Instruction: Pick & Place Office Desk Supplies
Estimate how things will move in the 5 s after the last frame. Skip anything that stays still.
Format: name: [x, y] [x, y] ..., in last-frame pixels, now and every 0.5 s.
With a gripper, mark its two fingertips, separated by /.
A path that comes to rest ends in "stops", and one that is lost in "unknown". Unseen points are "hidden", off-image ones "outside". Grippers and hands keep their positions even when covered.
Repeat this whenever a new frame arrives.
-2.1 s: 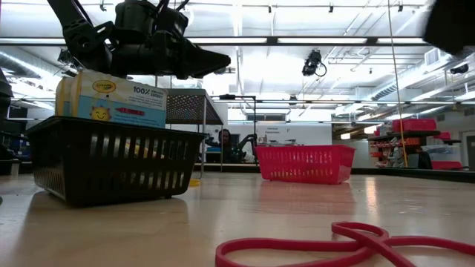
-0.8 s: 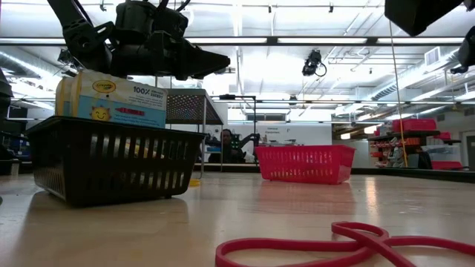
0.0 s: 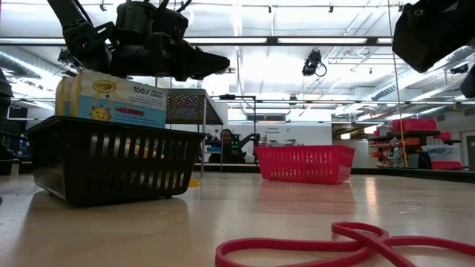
red rubber band: [349, 248] [349, 248] [349, 248] [349, 248] [349, 248] [349, 248] [349, 248] [349, 248] [341, 242] [329, 232] [404, 80]
robot's left gripper: [230, 62]/[227, 61] [230, 62]/[227, 61] [230, 63]/[227, 61] [230, 63]/[226, 61] [230, 63]/[226, 61] [228, 58]/[223, 56] [220, 51]/[211, 48] [219, 54]/[209, 52] [219, 55]/[209, 53] stops
robot's right gripper: outside outside outside outside outside [433, 145]/[387, 155] [338, 185]/[298, 180] [364, 190]/[288, 187] outside/[321, 256] [351, 257]/[349, 256] [404, 68]/[404, 68]

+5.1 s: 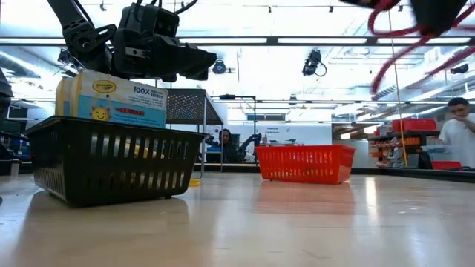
robot's left gripper: [217, 57]/[206, 54] [216, 56]/[206, 54] [217, 56]/[206, 54] [217, 58]/[206, 56] [217, 59]/[206, 56] [217, 59]/[206, 56] [217, 59]/[206, 57] [216, 60]/[206, 58] [217, 61]/[207, 60] [213, 58]/[202, 54] [221, 69]/[209, 63]
robot's right gripper: [429, 35]/[429, 35] outside outside outside outside outside outside outside outside outside [404, 114]/[387, 119]

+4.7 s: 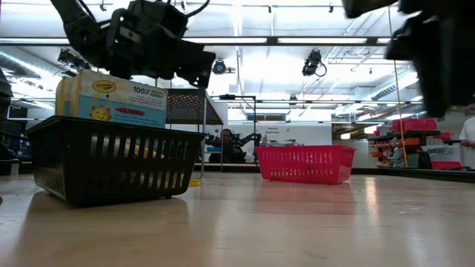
black plastic basket: [114, 160] [114, 160] [114, 160] [114, 160] [114, 160] [104, 160] [130, 161] [156, 162] [182, 163] stops
Crayola crayon boxes: [111, 126] [111, 126] [111, 126] [112, 126] [113, 126] [99, 125] [125, 129] [151, 133] [177, 137] stops
robot's left gripper: [216, 56]/[204, 49] [200, 62]/[182, 54] [131, 36]/[94, 23] [59, 34]/[13, 17] outside outside [41, 154]/[2, 155] [159, 173]/[140, 178] [90, 114]/[32, 108] [43, 188]/outside [27, 244]/outside
robot's right gripper: [450, 105]/[428, 116] [420, 119]/[397, 120] [425, 118]/[402, 113] [438, 119]/[410, 113] [449, 118]/[418, 112] [448, 118]/[418, 112] [457, 118]/[426, 112] [457, 118]/[425, 112] [462, 118]/[429, 112] stops

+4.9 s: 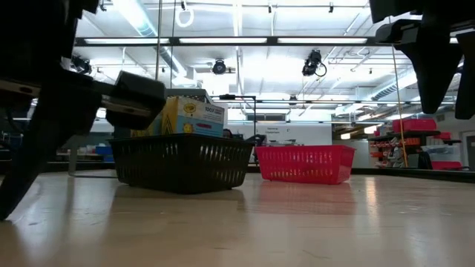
green coiled band: hidden [42, 207] [232, 72] [259, 92] [287, 113] [304, 125] hidden hidden hidden hidden hidden
robot's left gripper: [24, 244]/outside [112, 190]/[108, 191] [240, 61]/[238, 60] [301, 43]/[301, 43] [299, 100]/[299, 100] [297, 122]/[299, 121] [304, 100]/[303, 97] [268, 35]/[237, 17] [108, 21]/outside [36, 146]/outside outside
robot's right gripper: [464, 118]/[430, 112] [461, 118]/[428, 112] outside/[440, 112] outside/[467, 107] outside/[466, 106] outside/[468, 107] outside/[470, 107] outside stops

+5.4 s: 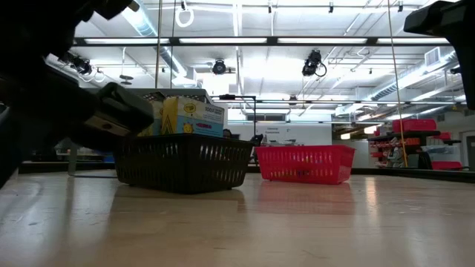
yellow rubber band: hidden hidden hidden [63, 239] [63, 239] [65, 241] [156, 204] [186, 197] [189, 198] [202, 191] [218, 182]
robot's left gripper: outside outside [166, 229]/[165, 230] [181, 162]/[175, 164] [113, 165]/outside [119, 256]/outside [166, 204]/[166, 204] [227, 131]/[227, 131] [231, 158]/[218, 162] [230, 203]/[210, 213] [234, 216]/[234, 216]
robot's right gripper: outside outside outside outside outside outside outside outside/[422, 69] [440, 64]/[375, 80] [444, 69]/[379, 84] [434, 65]/[372, 80]

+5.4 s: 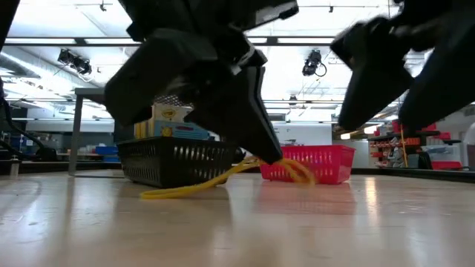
yellow rubber band: [232, 174] [253, 158] [265, 157] [294, 156] [367, 165] hidden hidden hidden hidden hidden hidden
robot's left gripper: [279, 153]/[278, 154] [300, 130]/[300, 130] [302, 128]/[302, 128] [319, 115]/[318, 115] [339, 66]/[339, 67] [402, 4]/[404, 1] outside outside outside outside outside
robot's right gripper: [395, 125]/[340, 125] [321, 146]/[301, 141] [304, 146]/[295, 145] [327, 159]/[326, 159] [425, 140]/[425, 140] outside outside outside outside outside outside

